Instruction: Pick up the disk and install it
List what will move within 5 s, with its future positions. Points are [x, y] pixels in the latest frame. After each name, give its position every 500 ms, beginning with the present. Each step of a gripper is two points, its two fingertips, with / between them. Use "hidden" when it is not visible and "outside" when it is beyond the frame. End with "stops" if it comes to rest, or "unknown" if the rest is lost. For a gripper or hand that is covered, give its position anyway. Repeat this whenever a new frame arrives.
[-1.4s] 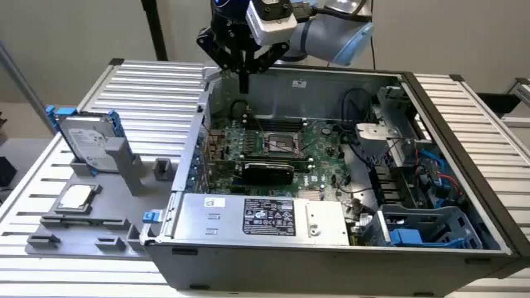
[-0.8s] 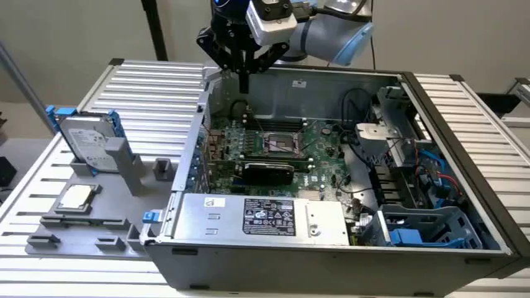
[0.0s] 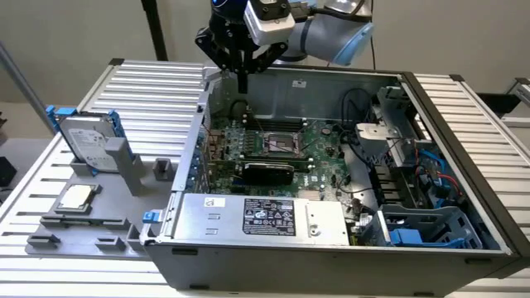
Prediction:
gripper: [248, 90]/[248, 90] [237, 89]/[237, 89] [222, 89]/[222, 89] [208, 89]/[208, 89] [194, 89]/[194, 89] [179, 89]/[179, 89] [165, 89]/[165, 89] [151, 90]/[151, 90] [136, 90]/[136, 90] [122, 90]/[122, 90] [108, 91]/[108, 91]

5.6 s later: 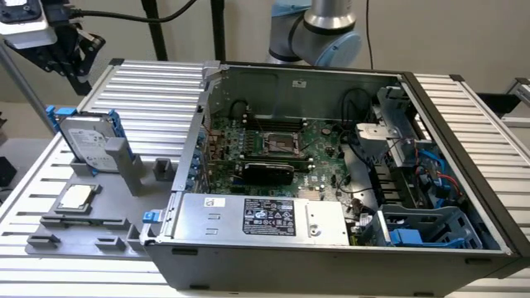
gripper: [91, 92]/[91, 92] [77, 93]/[77, 93] [63, 95]/[63, 95] stops

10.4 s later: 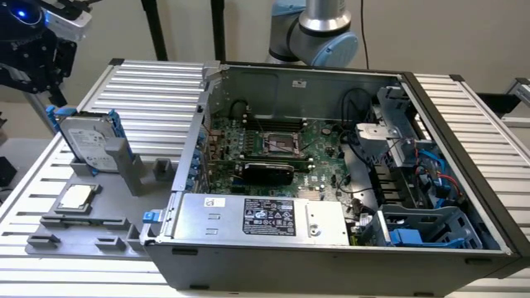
gripper: [62, 104]/[62, 104] [62, 104]/[62, 104] [62, 104]/[62, 104] [62, 105]/[62, 105] [62, 105]/[62, 105] [63, 105]/[63, 105] [64, 105]/[64, 105] [74, 84]/[48, 115] [74, 84]/[49, 115] [76, 87]/[51, 118] [78, 91]/[54, 122]

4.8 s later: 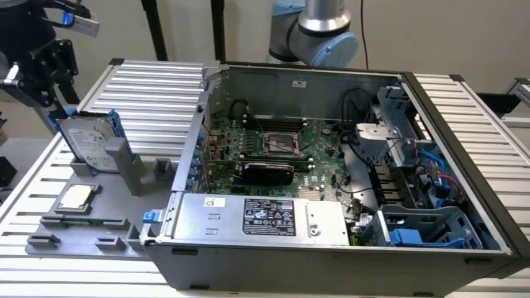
gripper: [77, 89]/[53, 121] [80, 93]/[56, 125] [81, 97]/[58, 129] [82, 101]/[59, 133] [83, 105]/[61, 137] [85, 109]/[63, 141] [85, 110]/[64, 142] [85, 110]/[64, 142] [78, 129]/[77, 132] [77, 132]/[77, 132] [76, 133]/[76, 133]

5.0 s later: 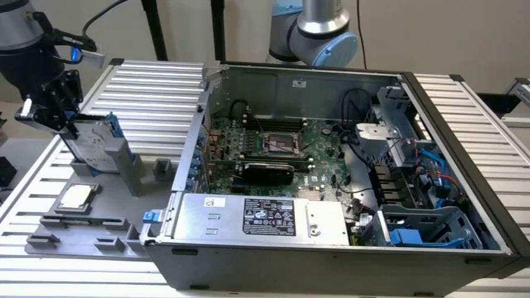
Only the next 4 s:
hard disk in blue caddy: [92, 142] [92, 142] [92, 142] [92, 142] [92, 142] [89, 135] [86, 127] [82, 120] [79, 113]
gripper: [76, 133]/[76, 133] [76, 133]/[76, 133] [76, 133]/[76, 133] [76, 133]/[76, 133] [76, 133]/[76, 133] [74, 129]/[74, 129] [69, 121]/[69, 121] [65, 111]/[65, 111] [62, 100]/[62, 100]

